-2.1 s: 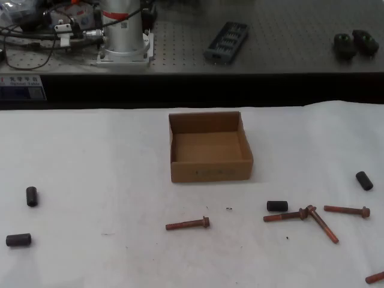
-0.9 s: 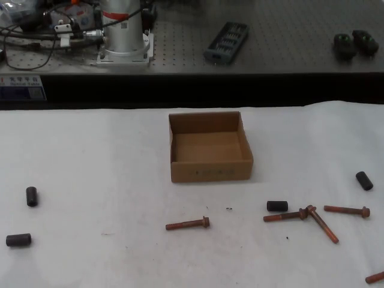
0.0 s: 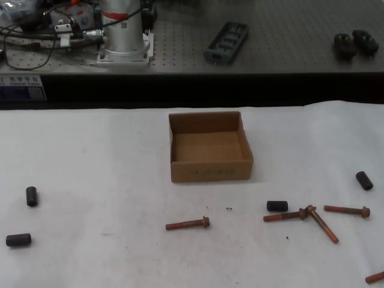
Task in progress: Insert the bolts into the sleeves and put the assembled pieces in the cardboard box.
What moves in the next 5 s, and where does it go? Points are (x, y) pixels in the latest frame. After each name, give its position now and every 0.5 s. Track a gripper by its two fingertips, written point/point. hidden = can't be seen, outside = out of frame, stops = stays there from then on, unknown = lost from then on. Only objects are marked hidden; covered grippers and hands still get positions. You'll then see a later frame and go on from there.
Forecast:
black sleeve: (19, 240) (19, 240) (19, 240) (19, 240) (19, 240) (19, 240) (19, 240) (19, 240) (19, 242) (19, 245) (19, 228)
left gripper: outside outside outside outside outside outside (13, 268)/(22, 231) (10, 268)/(20, 230) (13, 261)/(20, 232) (22, 253)/(23, 239) (22, 236)/(20, 222)

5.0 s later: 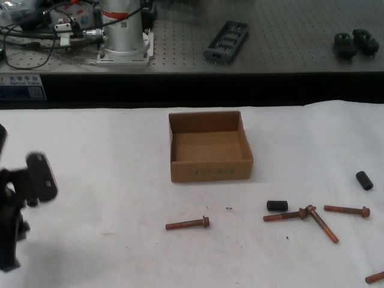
black sleeve: (19, 228) (14, 183) (22, 198) (29, 212) (32, 218) stops
rusty bolt: (382, 276) (382, 276) (382, 276) (382, 276) (380, 270) hidden hidden (352, 262) hidden hidden hidden
cardboard box: (211, 147) (211, 147) (211, 147) (211, 147) (208, 145) (205, 142) stops
left gripper: (22, 236)/(20, 222) (23, 193)/(17, 180) (31, 208)/(25, 194) (39, 223)/(34, 209) (43, 228)/(37, 213) stops
right gripper: outside outside outside outside outside outside (381, 276)/(378, 267) (362, 257)/(352, 245) outside outside outside

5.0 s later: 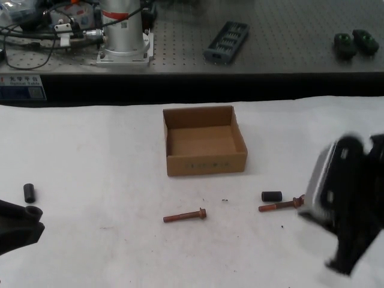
black sleeve: (32, 217) (32, 216) (30, 216) (30, 214) (30, 213) (34, 219) (43, 235) (45, 241) stops
left gripper: (43, 227)/(37, 212) (42, 226)/(37, 212) (40, 226)/(35, 212) (40, 224)/(35, 210) (41, 223)/(36, 209) (44, 229)/(39, 215) (52, 247)/(47, 232) (54, 252)/(49, 238) stops

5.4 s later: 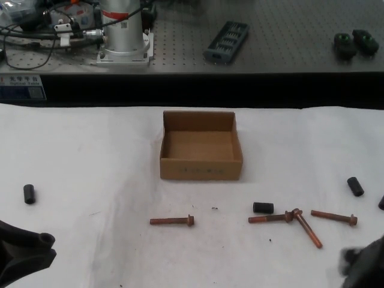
black sleeve: (46, 244) (68, 214) (89, 198) (100, 197) (110, 196) (120, 196) (130, 195) (140, 194) (151, 193) (161, 192) (171, 191)
rusty bolt: hidden (326, 188) (215, 127) (211, 131) (206, 135) (202, 139) (198, 144) (194, 148) (190, 152) (185, 157) (181, 161)
cardboard box: (201, 146) (201, 146) (201, 146) (202, 146) (203, 147) (205, 148) (206, 148) (207, 149) (208, 149) stops
left gripper: (54, 254)/(49, 241) (78, 225)/(74, 208) (100, 210)/(97, 191) (109, 209)/(107, 191) (119, 208)/(117, 190) (129, 207)/(127, 189) (139, 206)/(137, 188) (149, 204)/(146, 188) (159, 203)/(156, 187) (168, 202)/(166, 186) (178, 201)/(176, 185)
right gripper: outside (314, 185)/(319, 173) (203, 125)/(211, 113) (199, 129)/(207, 117) (195, 134)/(203, 122) (191, 139)/(199, 127) (187, 143)/(195, 131) (184, 148)/(191, 136) (180, 153)/(187, 140) (176, 157)/(183, 145) (172, 162)/(179, 149)

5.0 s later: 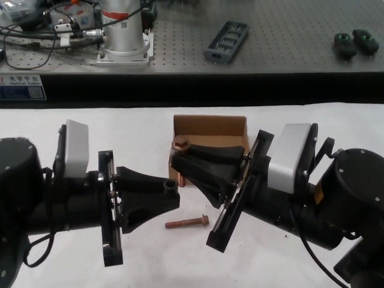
black sleeve: (171, 191) (174, 207) (175, 206) (176, 204) (175, 203) (171, 198) (164, 180) (152, 144) (139, 107) (178, 115) (196, 129)
rusty bolt: (181, 161) (181, 161) (179, 169) (176, 177) (173, 185) (171, 193) (164, 182) (152, 145) (139, 108) (177, 118) (194, 132)
left gripper: (178, 201)/(176, 185) (181, 216)/(179, 202) (182, 215)/(181, 200) (182, 212)/(181, 198) (181, 212)/(179, 197) (177, 207)/(176, 192) (169, 190)/(169, 174) (154, 155)/(159, 139) (139, 120)/(148, 104) (181, 124)/(186, 112) (201, 137)/(205, 125)
right gripper: (172, 162)/(179, 149) (172, 162)/(179, 150) (170, 169)/(178, 158) (167, 176)/(175, 165) (166, 185)/(173, 174) (158, 189)/(178, 168) (163, 188)/(197, 161) (191, 178)/(235, 151) (218, 169)/(274, 141) (250, 158)/(311, 139) (261, 153)/(326, 134)

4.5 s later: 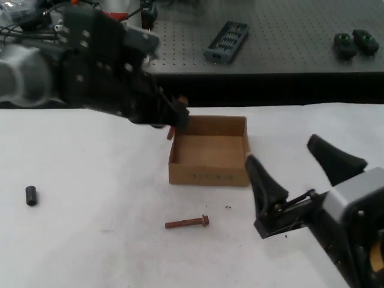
black sleeve: (178, 115) (196, 129) (203, 146) (200, 152) (191, 151) (187, 149) stops
rusty bolt: (177, 118) (194, 132) (201, 149) (198, 154) (189, 153) (186, 152) stops
left gripper: (181, 124)/(186, 112) (201, 137)/(205, 125) (206, 154)/(212, 145) (194, 141)/(209, 134) (164, 107)/(185, 101) (119, 113)/(123, 100) (102, 177)/(102, 167) (103, 220)/(101, 212) (110, 233)/(108, 225) (116, 244)/(115, 236) (122, 256)/(121, 247)
right gripper: (250, 158)/(311, 139) (261, 153)/(326, 134) (262, 152)/(327, 134) (263, 152)/(330, 132) (268, 150)/(331, 130) (279, 153)/(313, 142) (275, 178)/(283, 171) (283, 190)/(289, 182) (302, 188)/(309, 181) (287, 191)/(293, 184) (273, 194)/(277, 187)

